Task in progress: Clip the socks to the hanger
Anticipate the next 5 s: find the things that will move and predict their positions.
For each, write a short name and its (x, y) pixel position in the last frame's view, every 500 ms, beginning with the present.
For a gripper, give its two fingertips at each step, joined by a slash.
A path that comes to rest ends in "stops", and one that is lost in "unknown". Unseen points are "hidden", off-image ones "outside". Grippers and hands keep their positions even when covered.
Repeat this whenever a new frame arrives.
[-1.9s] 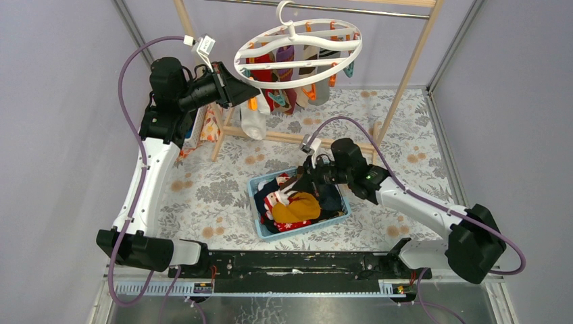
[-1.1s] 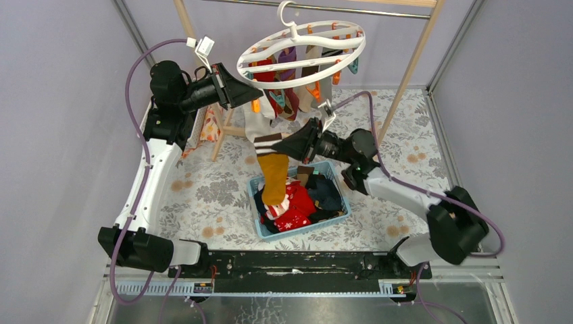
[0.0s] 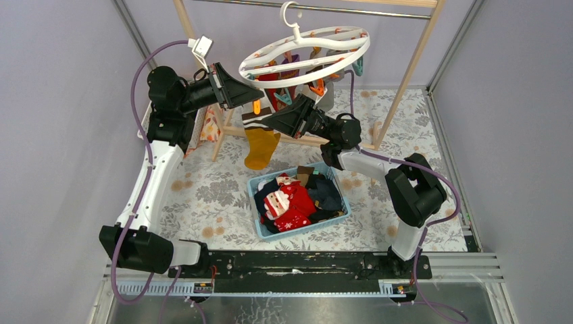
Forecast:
mustard sock with striped cuff: (261, 138) (260, 144) (260, 137) (263, 139) (259, 136) (261, 137) (262, 139) (255, 130) stops
robot's left gripper: (264, 93)/(265, 93) (264, 93)/(264, 93) (264, 93)/(264, 93) (263, 92)/(264, 93) (262, 92)/(265, 94) (252, 95)/(262, 100) (255, 108)/(256, 108) (253, 107)/(254, 107) (251, 104)/(252, 104) stops
robot's right gripper: (261, 120)/(261, 120) (261, 118)/(261, 118) (260, 114)/(260, 114) (261, 113)/(261, 113) (258, 112)/(258, 112) (259, 111)/(259, 111) (263, 117)/(261, 110) (285, 112)/(281, 100) (287, 98)/(283, 87) (293, 95)/(289, 85) (290, 88)/(287, 84)

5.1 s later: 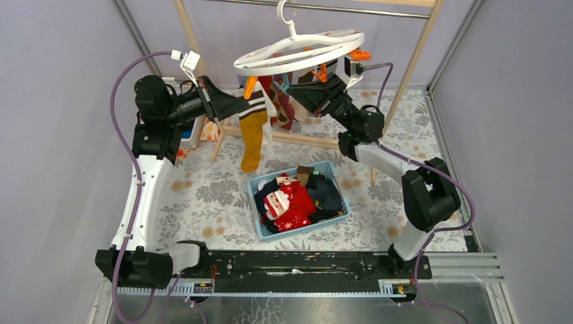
white round clip hanger: (299, 52) (287, 52) (282, 53) (290, 52) (286, 55) stops
mustard sock with striped cuff: (253, 128) (265, 128) (266, 137) (263, 132) (258, 132) (257, 127) (256, 125) (256, 121) (255, 129) (246, 123) (247, 127)
robot's left gripper: (249, 103)/(249, 103) (240, 101)/(249, 102) (232, 92)/(245, 98) (231, 90)/(245, 93) (231, 101)/(245, 109) (256, 105)/(268, 113) (257, 96)/(267, 101) (262, 98)/(266, 100) (262, 98)/(266, 100) (252, 95)/(262, 100) (248, 93)/(259, 98)
robot's right gripper: (288, 88)/(287, 86) (283, 98)/(283, 98) (285, 100)/(285, 100) (284, 106)/(284, 106) (273, 111)/(273, 111) (268, 110)/(268, 110) (268, 111)/(268, 111) (261, 119)/(276, 110) (282, 106)/(288, 98) (274, 105)/(278, 96) (266, 102)/(269, 92)

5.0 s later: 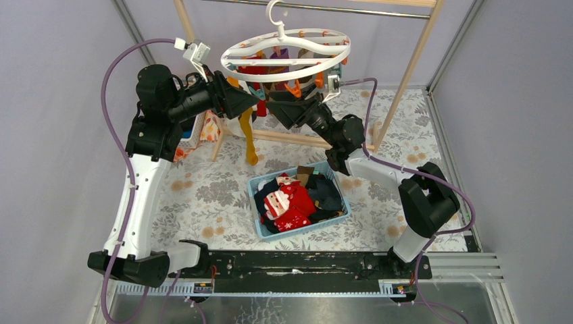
robot's left gripper: (248, 93)/(259, 98) (240, 92)/(255, 99) (239, 91)/(256, 97) (244, 88)/(258, 88) (244, 87)/(256, 86) stops
robot's right gripper: (266, 102)/(269, 92) (260, 96)/(261, 88) (254, 96)/(255, 94) (246, 99)/(249, 96) (245, 95)/(249, 93) (243, 95)/(247, 93) (239, 109)/(262, 97) (287, 161)/(306, 152) (287, 184)/(307, 174) (288, 188)/(295, 182) (295, 184)/(295, 184)

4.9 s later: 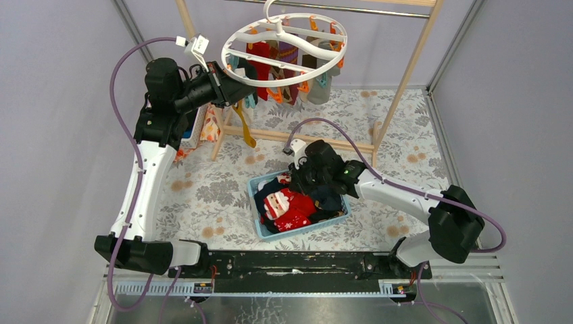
red Santa sock: (288, 203) (293, 197) (290, 200) (291, 201) (290, 202) (290, 200) (285, 195) (274, 172) (263, 144) (260, 142) (257, 137)
robot's right gripper: (290, 189)/(290, 189) (308, 190)/(308, 190) (295, 189)/(305, 173) (272, 190)/(273, 175) (274, 202)/(274, 189) (279, 198)/(279, 196) (270, 189)/(270, 189) (273, 161)/(273, 161) (269, 124)/(269, 124) (266, 115)/(266, 115) (263, 111)/(263, 111)

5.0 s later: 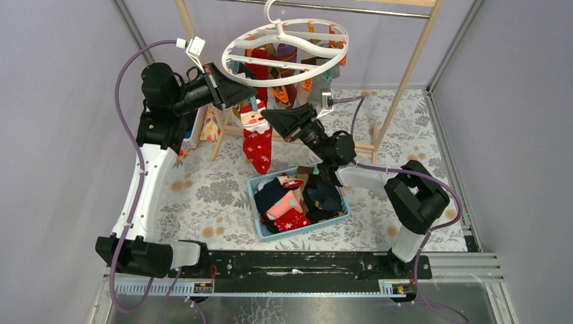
red Santa sock: (257, 137) (253, 136) (253, 136) (252, 134) (250, 130) (248, 131) (247, 129) (246, 128) (246, 126) (240, 110) (237, 114)
robot's left gripper: (256, 90)/(257, 90) (252, 90)/(259, 90) (247, 109)/(256, 111) (251, 116)/(252, 116) (249, 112)/(250, 112) (248, 112)/(248, 112) (247, 111)/(247, 111) (246, 111)/(247, 111) (243, 110)/(246, 110) (233, 109)/(246, 110) (246, 93)/(256, 92)
robot's right gripper: (262, 110)/(262, 110) (260, 108)/(260, 108) (260, 107)/(260, 107) (267, 115)/(269, 109) (281, 98)/(280, 87) (276, 93)/(275, 89) (278, 97)/(277, 89) (278, 92)/(277, 85) (278, 88)/(278, 87) (263, 101)/(264, 99) (257, 99)/(259, 98)

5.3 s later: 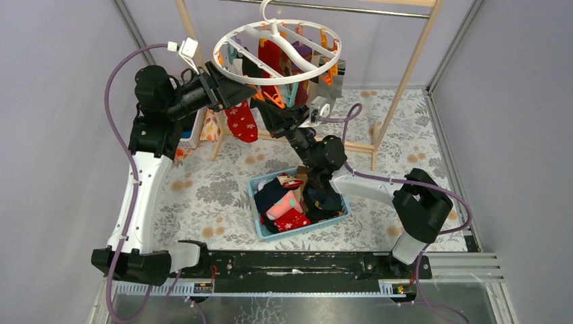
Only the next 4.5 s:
navy sock with red and white cuff: (274, 192) (274, 192) (274, 192) (274, 192) (274, 192) (274, 192) (274, 191) (282, 184) (295, 184) (308, 194)
robot's right gripper: (257, 99)/(259, 97) (255, 99)/(258, 98) (253, 99)/(255, 97) (261, 126)/(284, 113) (287, 166)/(308, 157) (297, 179)/(313, 174) (291, 182)/(296, 181) (293, 167)/(293, 167) (311, 155)/(311, 155) (312, 182)/(312, 182)

